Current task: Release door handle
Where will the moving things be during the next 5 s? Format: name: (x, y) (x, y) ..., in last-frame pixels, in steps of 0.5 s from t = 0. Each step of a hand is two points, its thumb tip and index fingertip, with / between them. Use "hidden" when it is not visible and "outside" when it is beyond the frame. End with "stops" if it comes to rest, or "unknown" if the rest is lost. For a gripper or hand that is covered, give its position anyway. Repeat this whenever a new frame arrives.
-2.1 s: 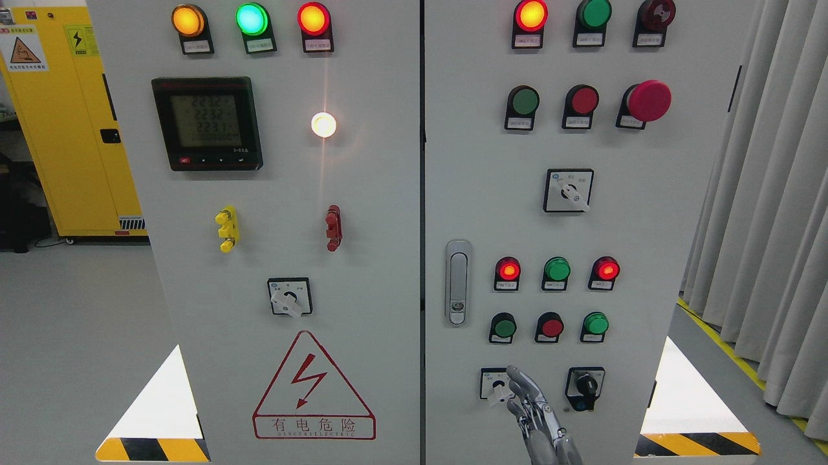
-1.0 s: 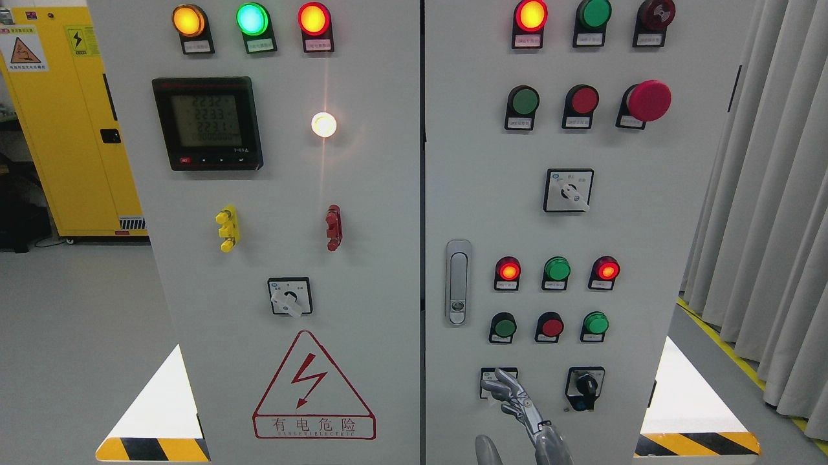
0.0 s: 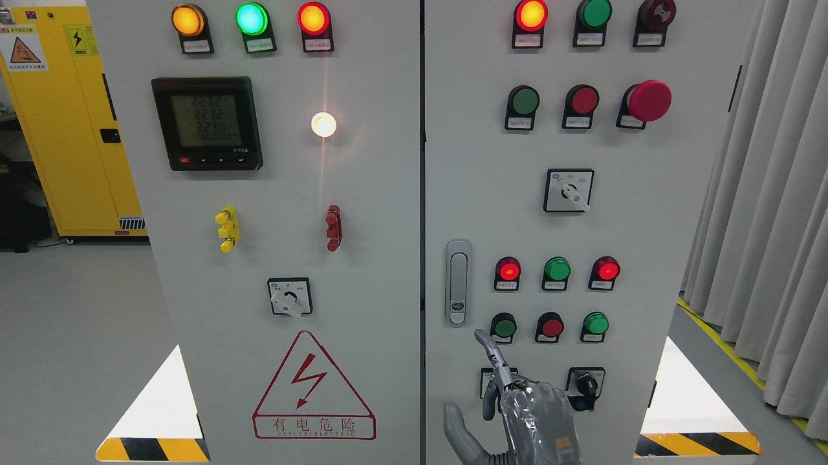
grey robot hand: (450, 404)/(476, 332) (441, 391)/(466, 319) (439, 380)/(460, 308) (436, 377)/(457, 305) stops

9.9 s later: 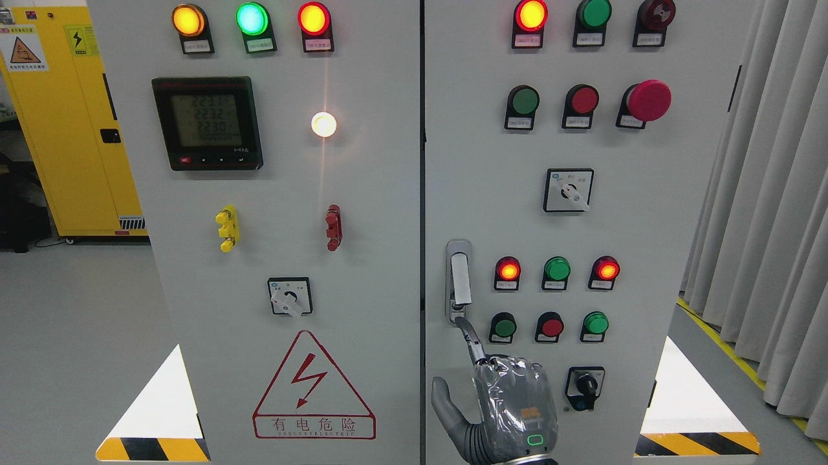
grey robot hand: (439, 378)/(458, 319) (454, 371)/(458, 347) (440, 371)/(466, 372) (437, 352)/(473, 364) (435, 336)/(478, 354) (437, 322)/(479, 343) (439, 311)/(480, 333) (442, 307)/(481, 330) (445, 304)/(482, 327) stops

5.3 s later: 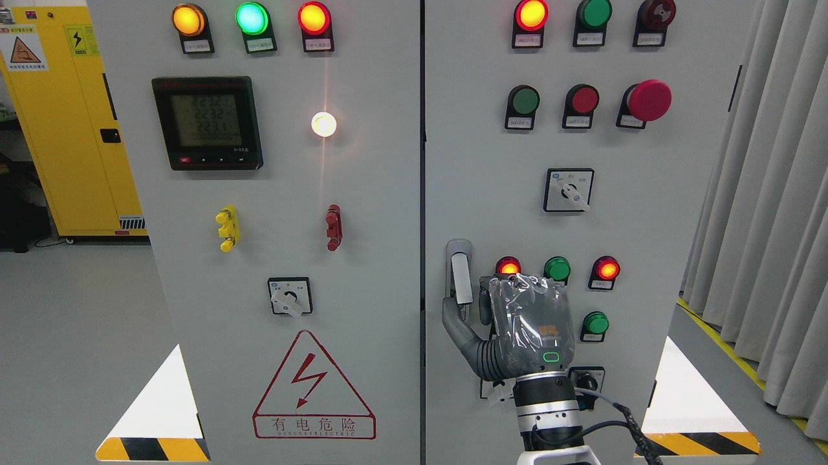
grey robot hand: (449, 300)/(485, 323) (451, 298)/(487, 323) (455, 296)/(488, 322) (457, 294)/(489, 322) (458, 293)/(490, 322) (463, 291)/(494, 320) (467, 290)/(498, 319) (469, 289)/(500, 318) stops

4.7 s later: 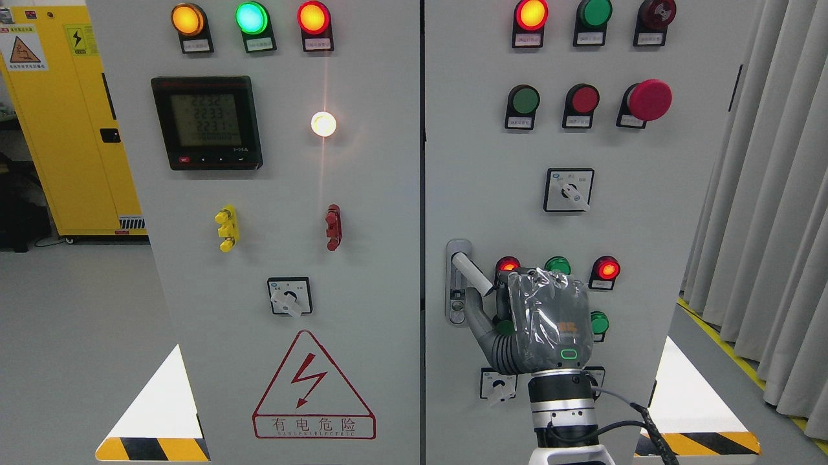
grey robot hand: (471, 289)/(503, 316) (472, 288)/(505, 315) (474, 287)/(506, 314) (476, 286)/(508, 313) (478, 285)/(510, 312) (480, 283)/(512, 310) (484, 280)/(513, 309) (489, 279)/(515, 309) (493, 282)/(515, 314) (509, 298)/(525, 332) (534, 324)/(543, 328)

